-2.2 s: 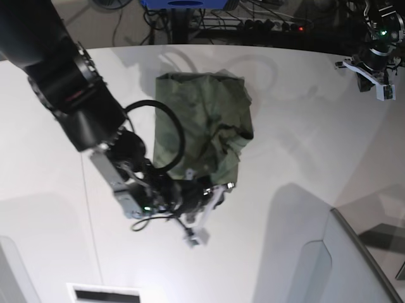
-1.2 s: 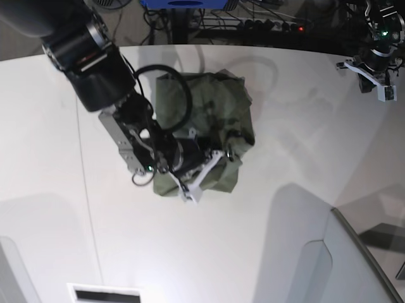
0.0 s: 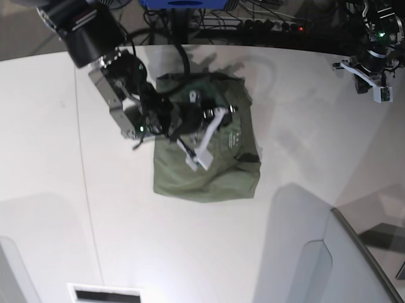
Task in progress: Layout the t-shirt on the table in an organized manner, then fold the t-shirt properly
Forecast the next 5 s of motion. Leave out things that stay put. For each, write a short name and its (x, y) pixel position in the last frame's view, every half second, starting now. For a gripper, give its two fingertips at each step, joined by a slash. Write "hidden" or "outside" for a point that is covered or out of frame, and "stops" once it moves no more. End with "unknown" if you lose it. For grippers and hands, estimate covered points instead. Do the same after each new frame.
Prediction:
robot's left gripper: (360, 91)/(360, 91) (360, 96)/(360, 96) (310, 111)/(309, 111) (254, 85)/(254, 85) (276, 87)/(248, 88) (268, 93)/(248, 94) (258, 96)/(238, 97) (251, 96)/(250, 96) (267, 100)/(266, 100) (279, 98)/(279, 98) (243, 103)/(242, 103)
robot's right gripper: (232, 120)/(232, 120) (224, 107)/(224, 107) (208, 132)/(208, 132) (133, 123)/(133, 123) (126, 116)/(126, 116) (123, 114)/(123, 114) (123, 114)/(122, 114) (122, 114)/(122, 114) (124, 114)/(124, 114) (125, 117)/(125, 117) (166, 103)/(166, 103)

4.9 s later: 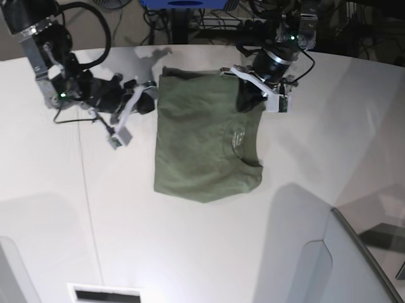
green t-shirt: (207, 135) (207, 135) (207, 135) (207, 135) (207, 135) (207, 135) (207, 135) (207, 135) (207, 135) (219, 129) (226, 124)
robot's left gripper: (241, 109)/(240, 109) (252, 97)/(251, 97) (269, 102)/(268, 102) (247, 161)/(247, 161) (254, 138)/(253, 137) (295, 146)/(284, 149) (277, 138)/(252, 144) (246, 136)/(230, 140) (232, 137)/(230, 137) (254, 136)/(252, 136) (240, 143)/(240, 140)
robot's right gripper: (158, 108)/(158, 108) (176, 97)/(175, 97) (176, 100)/(176, 100) (183, 176)/(182, 176) (158, 172)/(158, 172) (136, 160)/(132, 160) (130, 140)/(120, 140) stops

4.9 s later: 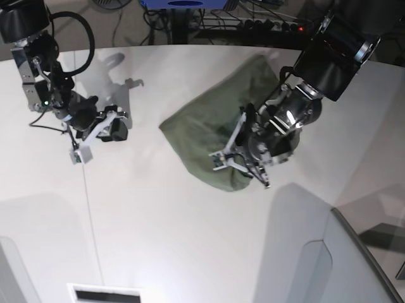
green t-shirt: (230, 124) (211, 123) (197, 115) (197, 113) (197, 113) (198, 112) (199, 112) (201, 112) (197, 115) (189, 120) (186, 122)
robot's left gripper: (242, 142)/(242, 140) (198, 138)/(198, 135) (193, 134)/(193, 132) (198, 132)/(197, 130) (198, 137)/(198, 134) (206, 173)/(196, 138) (213, 156)/(213, 156) (229, 81)/(229, 81) (238, 100)/(238, 100) (220, 100)/(220, 100) (220, 107)/(220, 107)
robot's right gripper: (129, 139)/(118, 139) (115, 147)/(105, 146) (113, 145)/(103, 144) (113, 143)/(103, 143) (113, 141)/(103, 140) (114, 140)/(104, 140) (136, 141)/(128, 143) (177, 124)/(177, 124) (159, 114)/(159, 114) (144, 119)/(144, 119) (143, 116)/(142, 116)

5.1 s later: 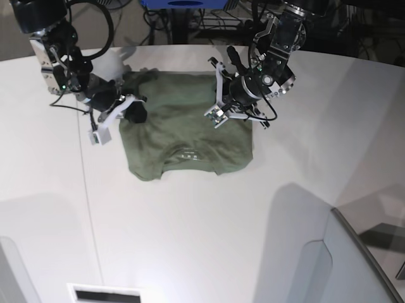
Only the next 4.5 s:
robot's left gripper: (221, 107)/(221, 107) (222, 114)/(222, 114) (222, 114)/(222, 114) (221, 112)/(221, 112) (234, 142)/(234, 142) (280, 90)/(280, 90) (295, 15)/(295, 15) outside outside (247, 8)/(247, 8)
robot's right gripper: (143, 116)/(142, 116) (143, 113)/(143, 113) (144, 113)/(144, 113) (143, 118)/(143, 118) (143, 114)/(143, 114) (99, 92)/(98, 92) (102, 11)/(102, 11) outside outside outside

